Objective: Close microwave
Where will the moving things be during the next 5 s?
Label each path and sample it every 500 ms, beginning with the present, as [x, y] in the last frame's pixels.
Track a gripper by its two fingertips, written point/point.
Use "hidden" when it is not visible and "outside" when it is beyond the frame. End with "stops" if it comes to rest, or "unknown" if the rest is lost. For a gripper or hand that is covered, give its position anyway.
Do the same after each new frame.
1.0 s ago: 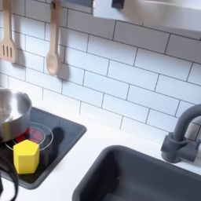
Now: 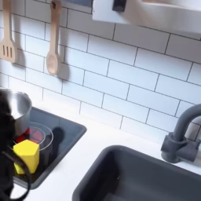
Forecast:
white microwave door: [148, 13] [148, 13] [148, 13] [148, 13] [148, 13] [148, 13] [148, 13] [149, 11] [150, 10] [151, 9] [152, 8]
gripper: outside outside [12, 194]/outside [50, 178]/[92, 199] [77, 161]/[119, 178] [90, 142]/[130, 153] [97, 128]/[135, 137] [95, 115]/[132, 121] [96, 103]/[131, 108] [101, 94]/[135, 98] [101, 87]/[134, 91]

